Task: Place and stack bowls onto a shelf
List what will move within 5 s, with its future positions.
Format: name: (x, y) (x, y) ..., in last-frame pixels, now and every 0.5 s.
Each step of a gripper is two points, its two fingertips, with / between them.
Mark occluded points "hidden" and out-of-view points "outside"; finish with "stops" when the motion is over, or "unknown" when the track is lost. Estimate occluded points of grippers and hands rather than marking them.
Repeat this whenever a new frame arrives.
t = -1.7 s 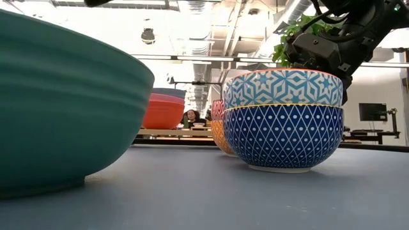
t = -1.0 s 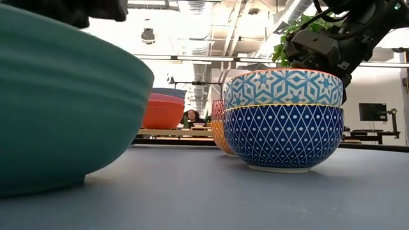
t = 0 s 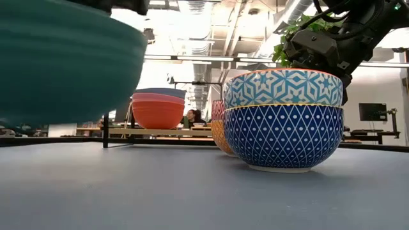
teal ribbed bowl: (65, 65) (129, 49) (166, 50) (162, 74) (161, 85) (159, 90) (158, 91) (158, 91) (158, 94) stops
robot's left gripper: (102, 78)/(102, 78) (165, 31)/(165, 31) (159, 49)/(159, 49) (155, 78)/(155, 78) (151, 87)/(151, 87) (150, 87)/(151, 87) (152, 84)/(158, 81) (153, 70)/(155, 69) (150, 87)/(151, 87) (156, 60)/(156, 60) (167, 4)/outside

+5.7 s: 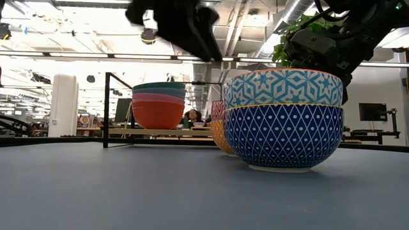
red and white patterned bowl: (247, 119) (247, 119) (244, 119) (245, 108) (239, 104) (225, 109) (216, 114) (214, 117) stops
robot's left gripper: (224, 65)/(215, 66) (228, 99)/(219, 106) (224, 113)/(222, 114) (235, 96)/(235, 96) (237, 79)/(237, 79) (221, 92)/(221, 92) (215, 106)/(215, 106) (214, 106)/(214, 106) (214, 106)/(214, 106) (211, 78)/(209, 78) (225, 36)/(217, 33)
robot's right gripper: (282, 111)/(288, 117) (282, 111)/(288, 117) (284, 110)/(290, 117) (285, 110)/(291, 116) (290, 109)/(295, 116) stops

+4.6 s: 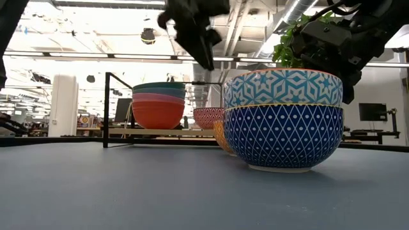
light blue star-patterned bowl: (283, 101) (283, 101) (283, 101) (281, 100) (278, 98) (261, 84) (236, 61) (219, 83) (221, 89) (217, 105) (217, 105)
robot's left gripper: (213, 70)/(210, 68) (230, 36)/(221, 33) (252, 57)/(232, 58) (254, 84)/(235, 88) (246, 89)/(245, 89) (246, 65)/(246, 65) (224, 51)/(224, 51) (218, 76)/(218, 76) (222, 81)/(222, 81) (218, 96)/(218, 96) (219, 96)/(219, 96)

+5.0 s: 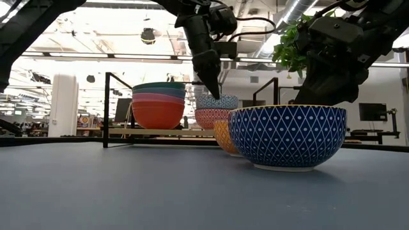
robot's left gripper: (219, 96)/(219, 96) (219, 96)/(219, 96) (220, 96)/(221, 95) (220, 96)/(220, 95) (216, 67)/(216, 66) (224, 85)/(224, 86) (222, 84)/(222, 84) (216, 93)/(216, 93) (218, 79)/(218, 79) (236, 64)/(236, 64) (241, 85)/(241, 85)

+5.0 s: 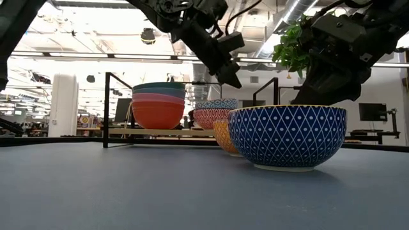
robot's left gripper: (241, 85)/(241, 85) (236, 92)/(236, 92) (239, 88)/(239, 88) (240, 89)/(240, 89) (238, 96)/(238, 96) (220, 96)/(220, 96) (212, 100)/(212, 100) (218, 90)/(218, 90) (217, 91)/(217, 91) (220, 97)/(220, 97) (218, 102)/(218, 102)
robot's right gripper: (295, 105)/(299, 112) (296, 106)/(300, 113) (296, 107)/(301, 114) (296, 107)/(301, 114) (297, 108)/(301, 114) (298, 109)/(302, 115) (298, 109)/(302, 115) (297, 108)/(301, 114) (293, 109)/(298, 115) (290, 110)/(296, 115) (285, 105)/(291, 111)

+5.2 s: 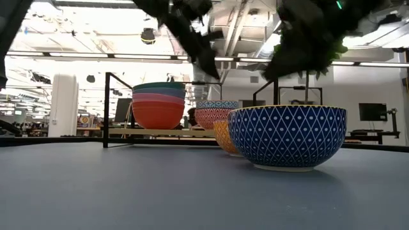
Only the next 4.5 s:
robot's left gripper: (219, 81)/(219, 81) outside outside outside outside outside outside outside outside outside
robot's right gripper: (263, 75)/(268, 81) (237, 48)/(237, 48) (217, 80)/(217, 80) (216, 98)/(216, 98) (221, 97)/(221, 97) (221, 98)/(221, 98) (229, 23)/(231, 27) outside (336, 62)/(307, 83) (366, 41)/(334, 64)

